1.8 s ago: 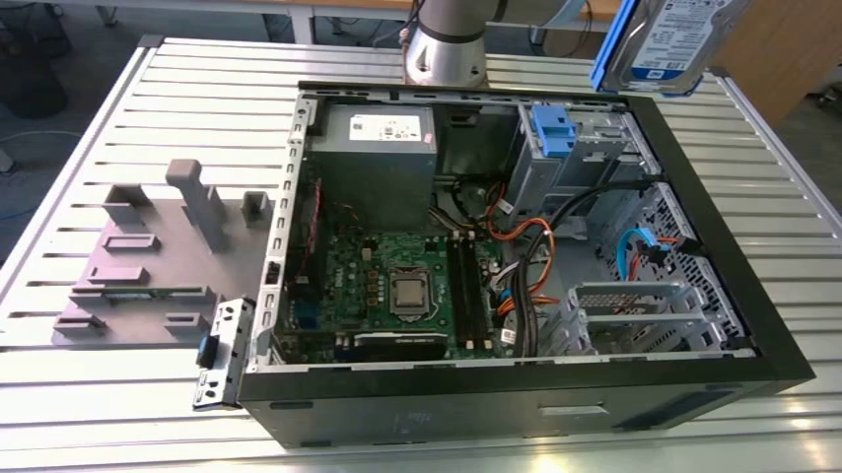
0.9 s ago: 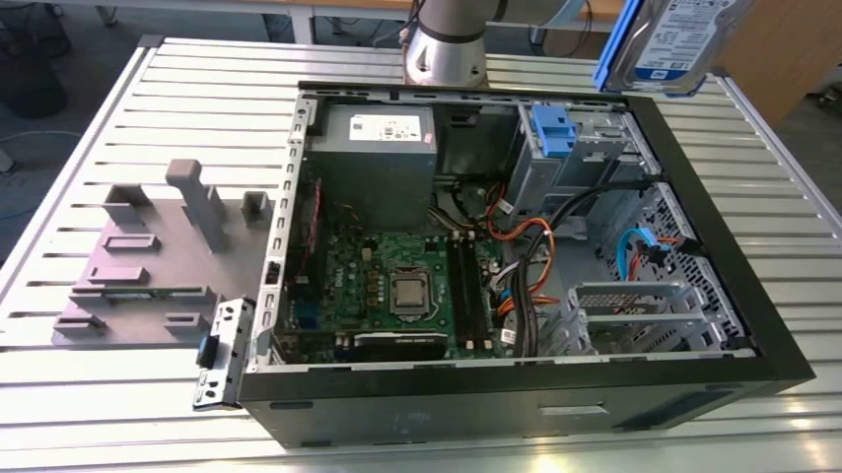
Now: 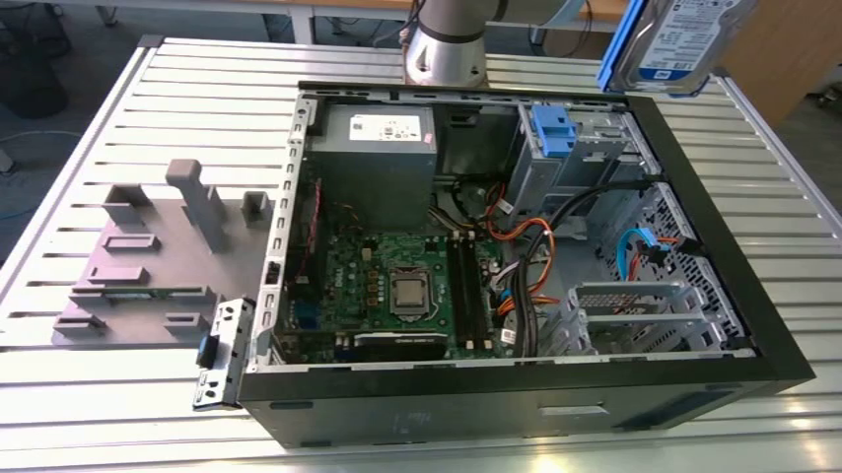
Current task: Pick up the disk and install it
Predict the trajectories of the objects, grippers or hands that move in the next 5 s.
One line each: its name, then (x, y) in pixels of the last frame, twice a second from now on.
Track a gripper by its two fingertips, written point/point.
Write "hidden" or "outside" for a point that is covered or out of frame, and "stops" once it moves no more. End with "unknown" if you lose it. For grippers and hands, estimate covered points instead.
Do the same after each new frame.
hard disk in blue caddy: (687, 13) (690, 14) (692, 14) (695, 14) (697, 14) (699, 14) (702, 14) (704, 14) stops

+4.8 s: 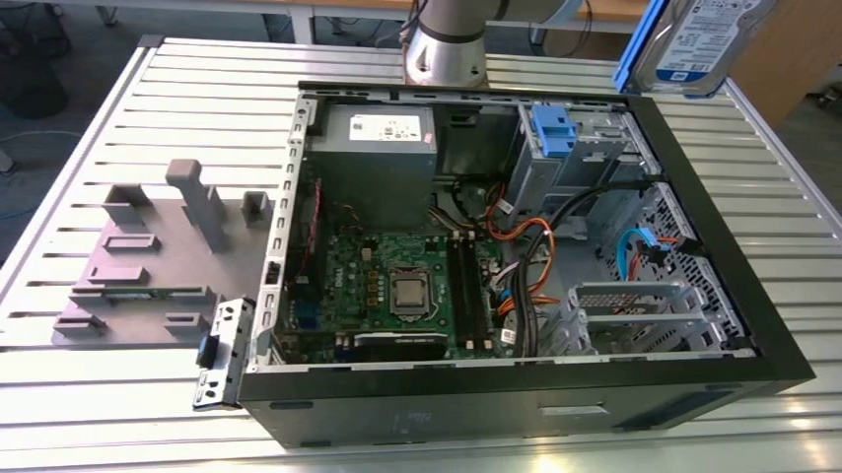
hard disk in blue caddy: (708, 14) (711, 17) (713, 20) (716, 23) (719, 26) (721, 29) (724, 31) (726, 34) (728, 36) stops
gripper: outside outside outside outside outside/(715, 0) outside/(718, 3) outside/(721, 6) outside/(723, 8) outside/(726, 11) stops

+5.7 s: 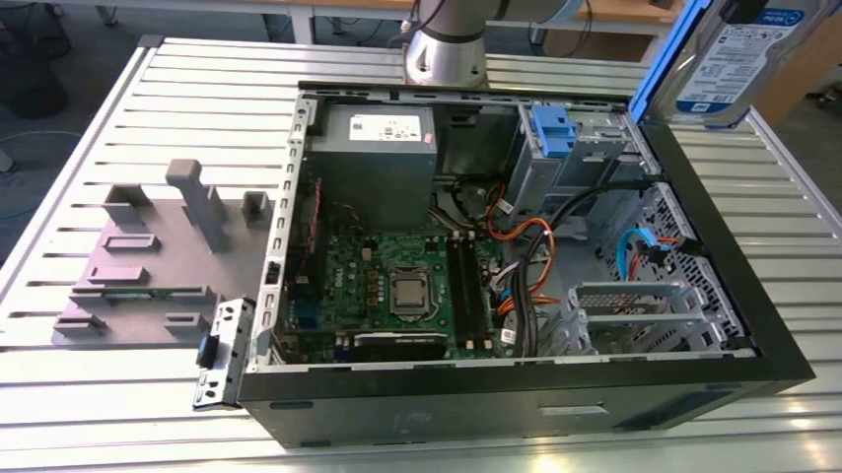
hard disk in blue caddy: (735, 45) (737, 47) (740, 50) (742, 53) (744, 56) (745, 58) (746, 60) (747, 61) stops
gripper: (717, 1)/(733, 18) (719, 3)/(736, 20) (722, 6)/(739, 23) (725, 9)/(742, 27) (728, 11)/(745, 30) (729, 13)/(746, 31) (729, 13)/(746, 32) (730, 15)/(748, 33) stops

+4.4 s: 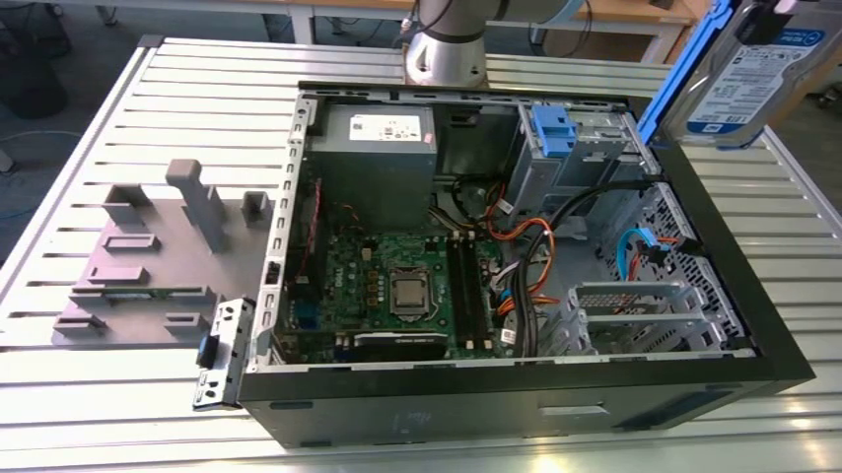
hard disk in blue caddy: (749, 64) (750, 65) (751, 66) (752, 68) (753, 70) (753, 72) (755, 73) (755, 74) stops

